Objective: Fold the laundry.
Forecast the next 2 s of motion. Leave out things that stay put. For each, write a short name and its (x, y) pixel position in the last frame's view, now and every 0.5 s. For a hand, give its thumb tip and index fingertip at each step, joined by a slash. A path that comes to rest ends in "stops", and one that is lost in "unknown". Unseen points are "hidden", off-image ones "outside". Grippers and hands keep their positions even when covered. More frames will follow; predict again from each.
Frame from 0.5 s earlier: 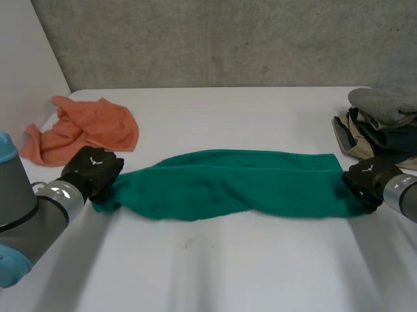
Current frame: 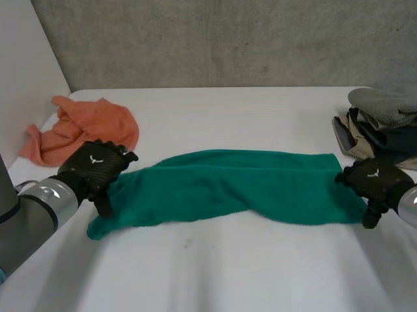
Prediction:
green towel: (235, 190) (254, 200) (236, 198) (218, 211) (218, 206)
left gloved robot hand: (107, 215)/(136, 159) (113, 215)/(137, 156) (94, 205)/(115, 142) (119, 209)/(145, 143) (139, 214)/(162, 148)
right gloved robot hand: (368, 226)/(336, 180) (412, 194)/(400, 180) (236, 169)/(222, 160) (235, 203)/(197, 145) (281, 179)/(268, 161)

